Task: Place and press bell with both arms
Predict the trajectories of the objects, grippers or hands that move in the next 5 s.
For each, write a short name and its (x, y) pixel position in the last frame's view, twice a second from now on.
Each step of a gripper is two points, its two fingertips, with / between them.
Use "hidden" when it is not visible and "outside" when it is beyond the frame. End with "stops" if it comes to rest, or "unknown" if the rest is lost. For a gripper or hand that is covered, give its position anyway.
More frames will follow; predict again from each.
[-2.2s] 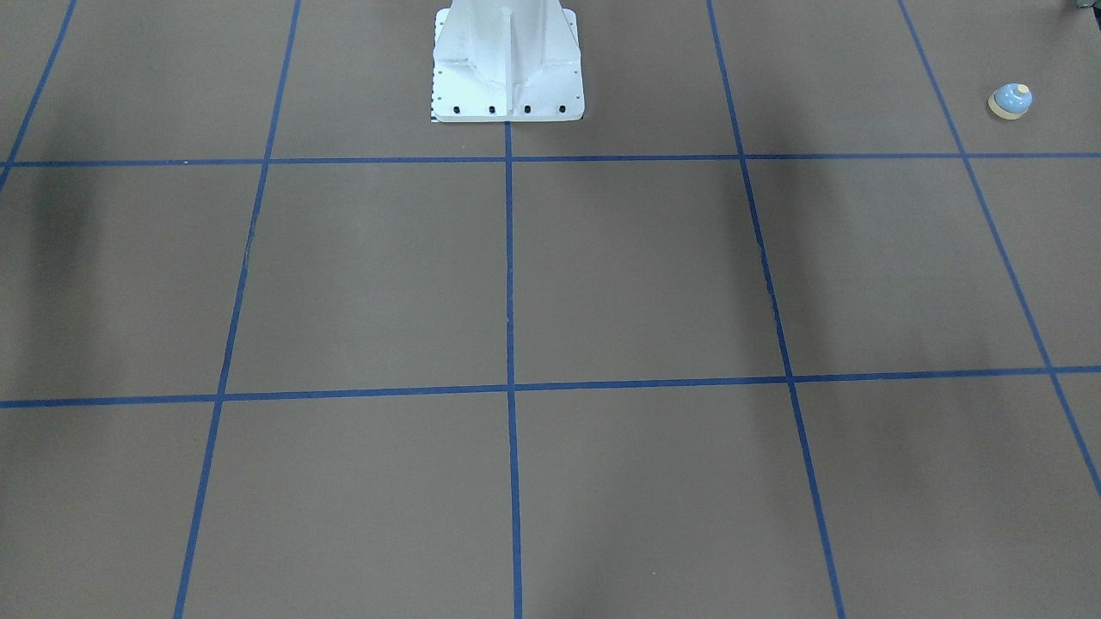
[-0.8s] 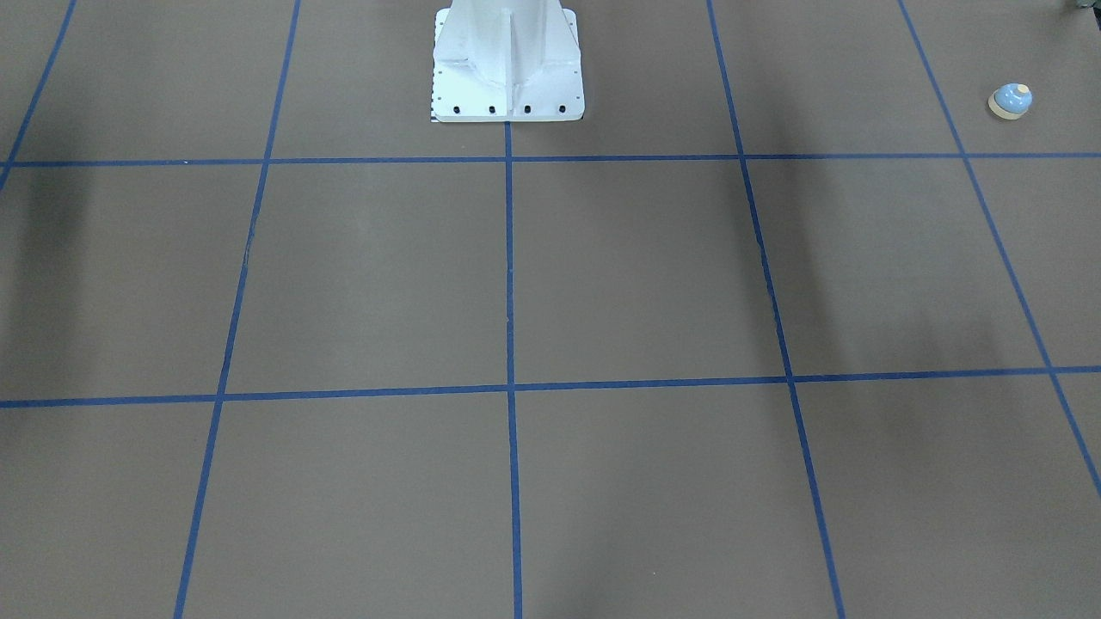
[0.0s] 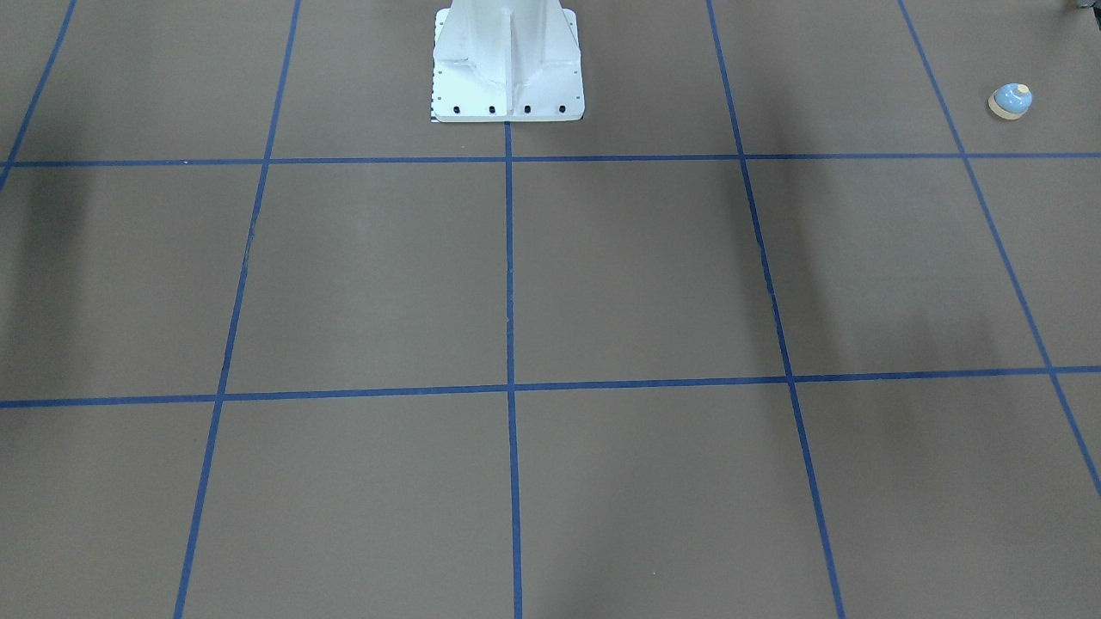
robot's left gripper: outside outside outside/(1080, 144) (1094, 113)/(1054, 118) (1076, 101)/(1038, 109) (1058, 104)/(1016, 107) (1054, 94)/(1009, 96) (1053, 91)/(1008, 92) (1047, 95)/(1002, 95) stops

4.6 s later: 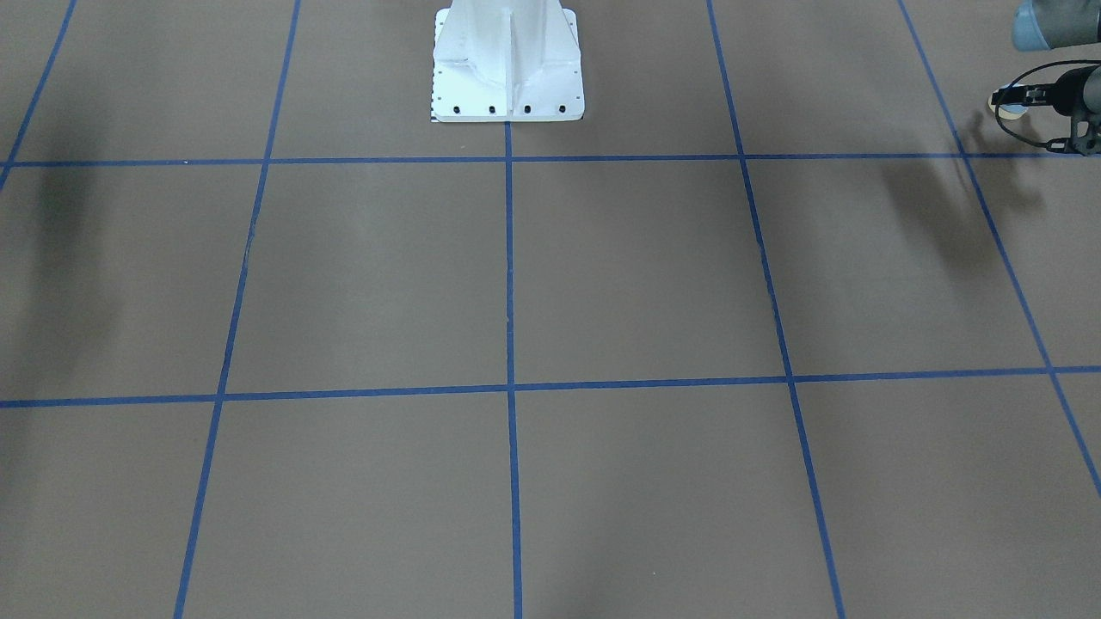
small blue bell: (1010, 101) (1010, 101) (1010, 101) (1010, 101) (1008, 101) (995, 99) (987, 98) hidden hidden hidden hidden
robot's left gripper: (1043, 99)/(998, 98) (1043, 102)/(998, 100) (1039, 105)/(995, 103) (1032, 104)/(994, 104) (1027, 103)/(996, 102) (1018, 96)/(986, 95) (983, 132)/(948, 128) (911, 225)/(869, 220) (734, 281)/(686, 279) (576, 282)/(532, 283) (533, 277)/(491, 281)

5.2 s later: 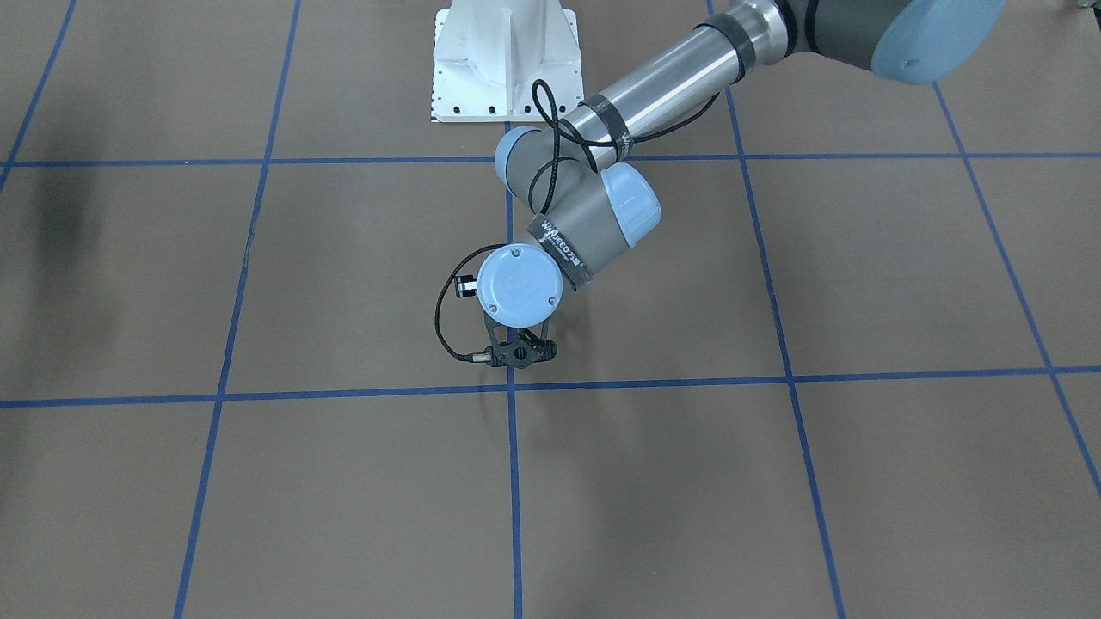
robot's left gripper: (531, 276)/(489, 280) (533, 279)/(491, 283) (532, 280)/(491, 283) (534, 279)/(485, 283) (548, 282)/(485, 290) (675, 265)/(613, 270) (796, 263)/(735, 263) (812, 262)/(751, 262) stops
robot's right gripper: outside outside outside outside (54, 284)/outside (266, 292)/(198, 300) (456, 252)/(405, 254) (501, 261)/(499, 261) (508, 265)/(508, 265) stops

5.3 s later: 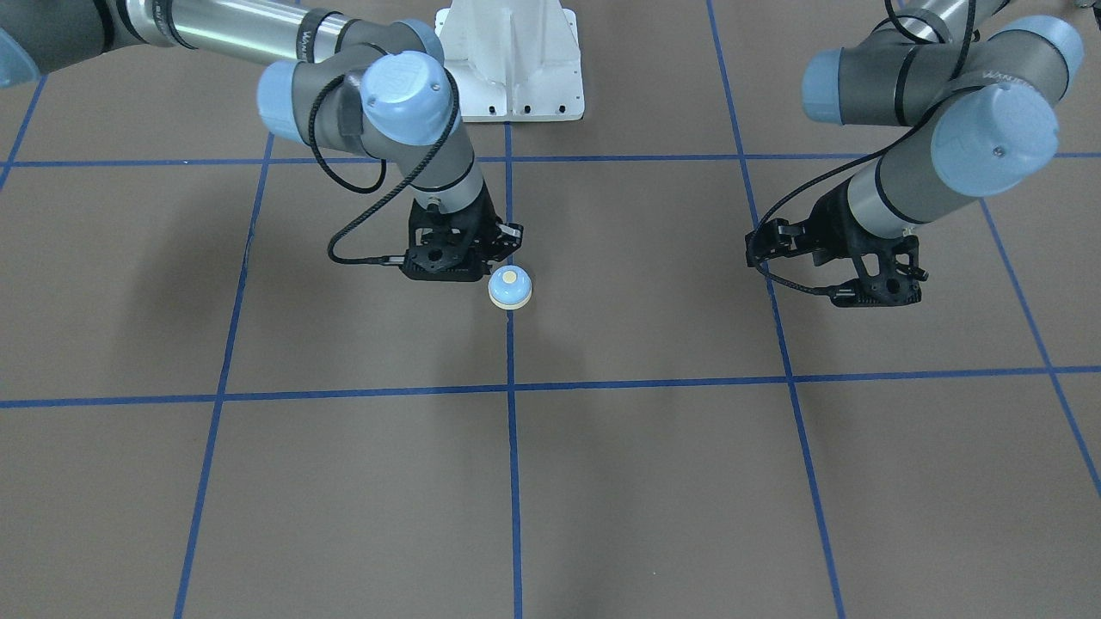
robot's left gripper: (813, 259)/(752, 259) (881, 253)/(819, 247) (1049, 236)/(984, 221) outside/(1096, 198) outside outside outside outside outside stops
robot's right gripper: (485, 267)/(485, 267) (326, 265)/(326, 265) (84, 264)/(66, 266) outside outside outside outside outside outside outside outside

